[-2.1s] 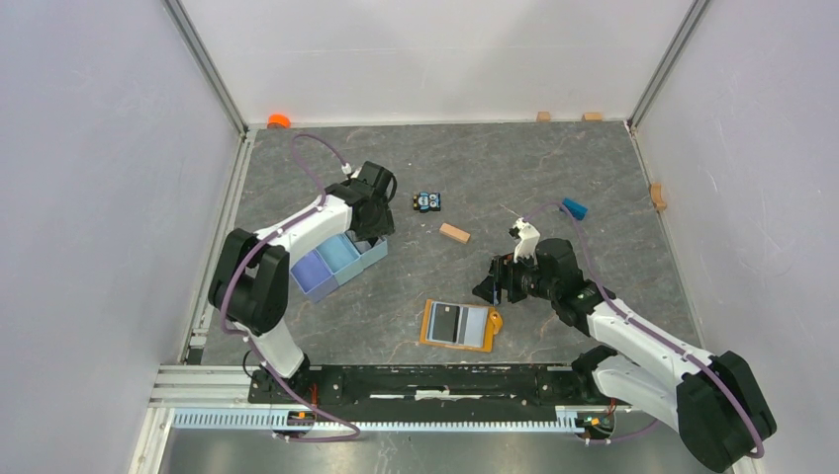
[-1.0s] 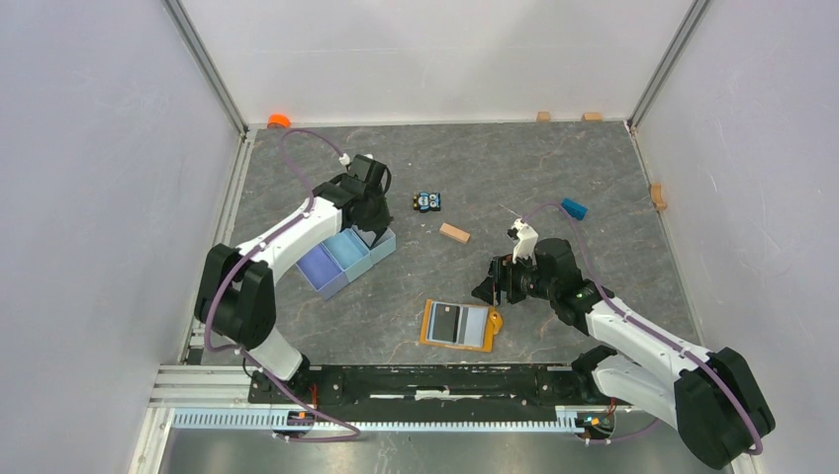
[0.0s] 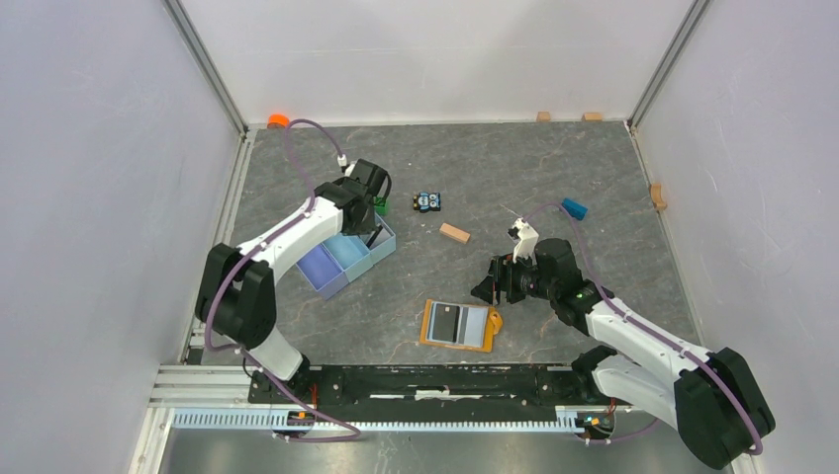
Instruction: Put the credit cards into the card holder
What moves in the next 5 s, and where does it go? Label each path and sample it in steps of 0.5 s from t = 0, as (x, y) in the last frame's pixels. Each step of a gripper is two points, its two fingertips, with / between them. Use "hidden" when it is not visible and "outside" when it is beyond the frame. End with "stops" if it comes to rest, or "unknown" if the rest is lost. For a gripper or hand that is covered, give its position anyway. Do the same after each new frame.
silver credit card: hidden hidden hidden hidden hidden (380, 225) (404, 246) (424, 263) (426, 263) (440, 258) (458, 251)
robot's left gripper: (360, 231)/(360, 231) (362, 225)/(362, 225) (357, 238)/(357, 238) (351, 226)/(351, 226) (359, 222)/(359, 222) (362, 232)/(362, 232) (394, 262)/(394, 262) (400, 269)/(400, 269) (402, 267)/(402, 267) (399, 263)/(399, 263) (357, 240)/(357, 240)
robot's right gripper: (473, 291)/(491, 284) (473, 290)/(491, 284) (473, 290)/(491, 284) (473, 290)/(491, 283) (473, 290)/(491, 283) (459, 276)/(475, 265) (436, 252)/(442, 234) (435, 252)/(437, 242) (433, 250)/(433, 250) (455, 234)/(455, 234) (475, 226)/(475, 226)

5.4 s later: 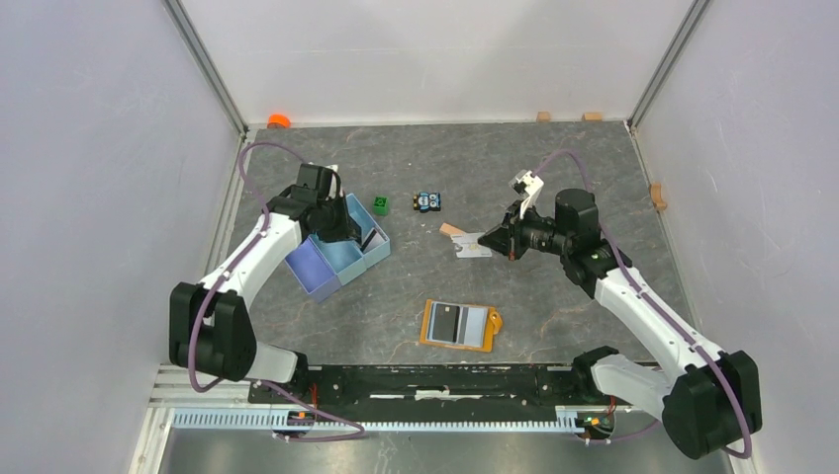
silver credit card: (472, 246) (467, 271) (459, 298) (454, 319) (452, 323) (447, 318) (449, 318) stops
robot's left gripper: (353, 236)/(354, 236) (353, 230)/(384, 232) (436, 284)/(448, 304) (442, 317)/(447, 331) (441, 331)/(441, 331) (448, 320)/(448, 320) (448, 321)/(448, 321) (451, 322)/(451, 322) stops
robot's right gripper: (480, 238)/(480, 238) (481, 260)/(481, 260) (459, 301)/(459, 301) (455, 309)/(455, 309) (462, 304)/(471, 289) (482, 318)/(490, 316) (479, 327)/(486, 327) (474, 326)/(482, 326) (484, 326)/(484, 326) stops

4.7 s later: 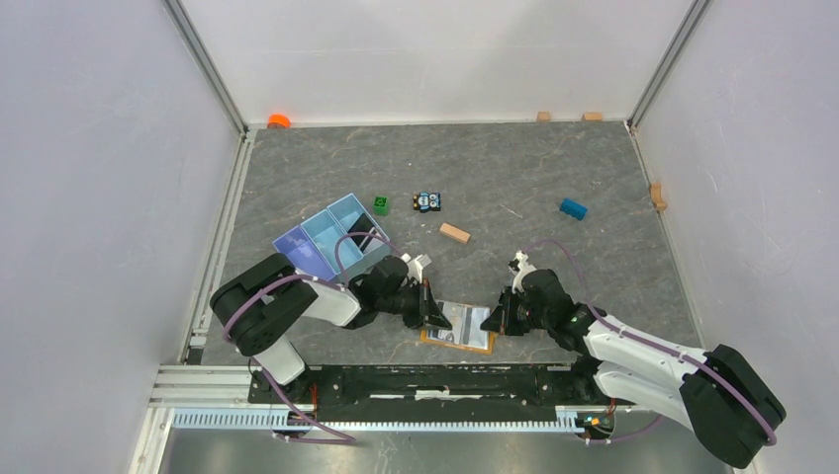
silver credit card: (452, 322) (454, 323) (455, 323) (457, 323) (458, 322) (458, 322) (458, 323) (459, 323) (461, 324) (463, 325) (469, 326)

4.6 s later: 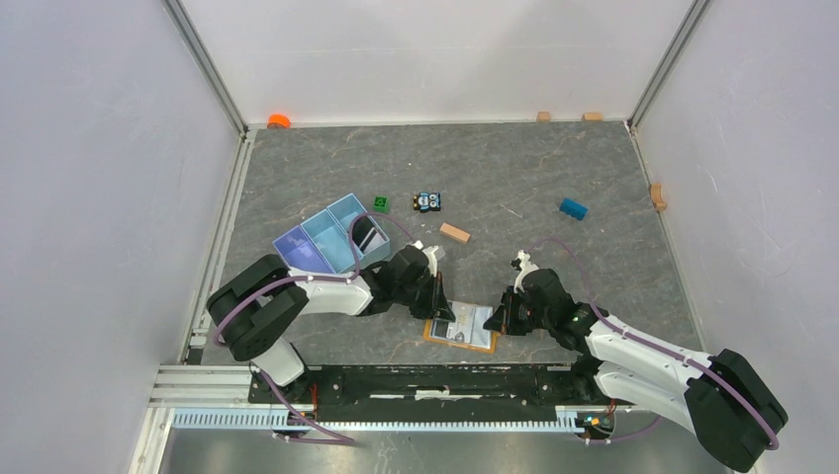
silver credit card: (464, 325) (470, 326) (475, 325) (476, 325) (478, 325) (480, 325) (481, 325) (481, 322) (481, 319) (470, 331) hidden
robot's left gripper: (453, 319)/(453, 319) (459, 321)/(460, 321) (444, 317)/(458, 319) (448, 317)/(460, 319) (452, 317)/(464, 319) (463, 319)/(474, 320) (469, 320)/(480, 321) (476, 321)/(486, 323) (452, 296)/(472, 297) (410, 304)/(432, 302) (399, 304)/(421, 300)
robot's right gripper: (487, 325)/(487, 325) (488, 325)/(488, 325) (490, 324)/(493, 324) (494, 314)/(507, 314) (505, 324)/(515, 323) (506, 324)/(507, 324) (507, 324)/(507, 324) (510, 323)/(510, 323) (510, 293)/(510, 293) (468, 311)/(468, 311) (492, 276)/(492, 276)

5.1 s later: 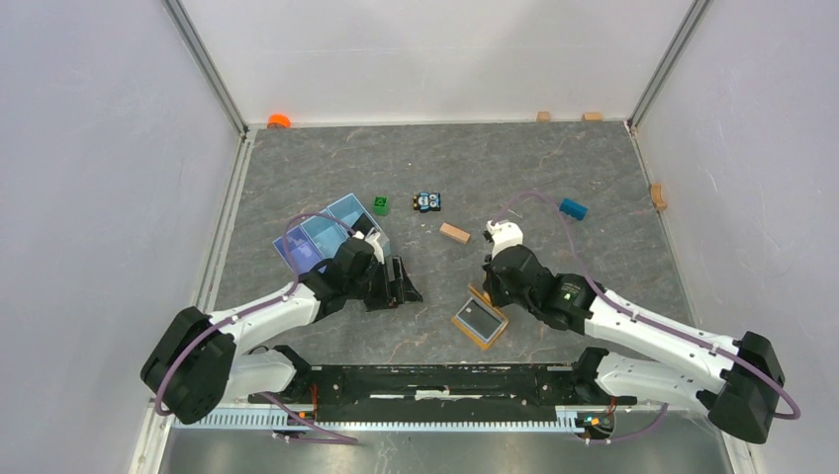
orange card holder: (480, 319) (477, 328) (476, 326) (476, 326) (477, 327) (478, 327) (474, 327) (468, 319) (464, 316) (454, 306) hidden
robot's left gripper: (399, 304)/(421, 299) (403, 304)/(424, 299) (414, 305)/(434, 301) (432, 314)/(453, 312) (449, 320)/(462, 319) (455, 325)/(457, 325) (444, 321)/(459, 326) (439, 286)/(458, 302) (446, 311)/(452, 316) (437, 299)/(437, 299) (450, 286)/(453, 289)
robot's right gripper: (486, 284)/(486, 284) (458, 323)/(472, 314) (470, 269)/(495, 256) (481, 321)/(501, 308) (474, 331)/(492, 319) (475, 322)/(490, 314) (470, 321)/(470, 321) (463, 307)/(463, 307) (462, 310)/(462, 310) (468, 298)/(483, 276) (506, 267)/(540, 258)

